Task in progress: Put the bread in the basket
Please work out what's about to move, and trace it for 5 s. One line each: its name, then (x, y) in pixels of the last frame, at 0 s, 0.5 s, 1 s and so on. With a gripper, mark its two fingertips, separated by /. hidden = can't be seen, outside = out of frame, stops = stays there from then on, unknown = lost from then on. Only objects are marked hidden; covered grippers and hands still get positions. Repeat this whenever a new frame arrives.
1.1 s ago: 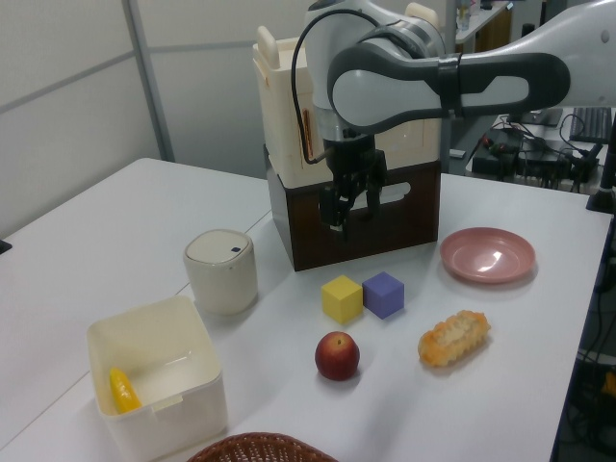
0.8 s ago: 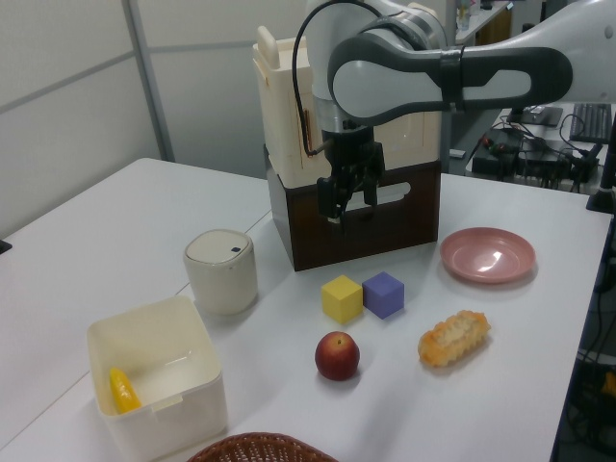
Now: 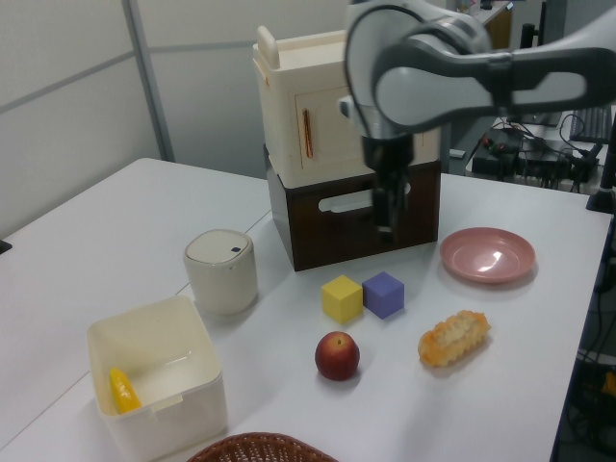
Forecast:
golden bread: (454, 339) (454, 339) (454, 339) (454, 339) (454, 339) (454, 339) (454, 339) (447, 334) (396, 327) (338, 353) (308, 430)
gripper: (397, 208)/(385, 239) (445, 226)/(449, 256) (446, 262)/(459, 290) (440, 293)/(456, 320) (441, 298)/(461, 323) (448, 310)/(473, 334) (450, 317)/(475, 339) (450, 320)/(461, 331) (403, 310)/(412, 324) (350, 332)/(356, 351) (315, 411)/(320, 440)

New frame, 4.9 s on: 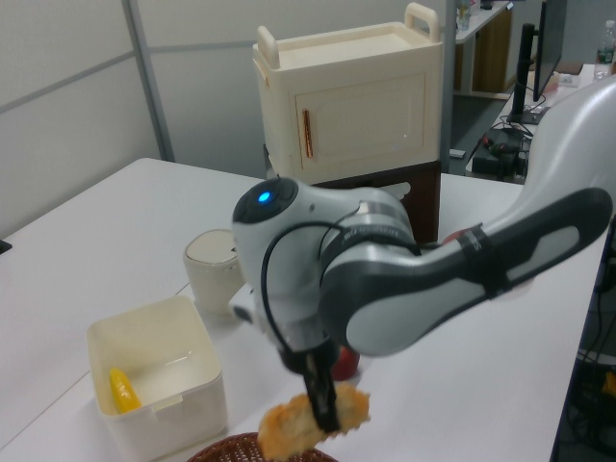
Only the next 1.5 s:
golden bread: (313, 422) (291, 458) hidden hidden
gripper: (325, 398)/(331, 425) (283, 435)/outside (264, 389)/(257, 447) (331, 246)/(307, 280)

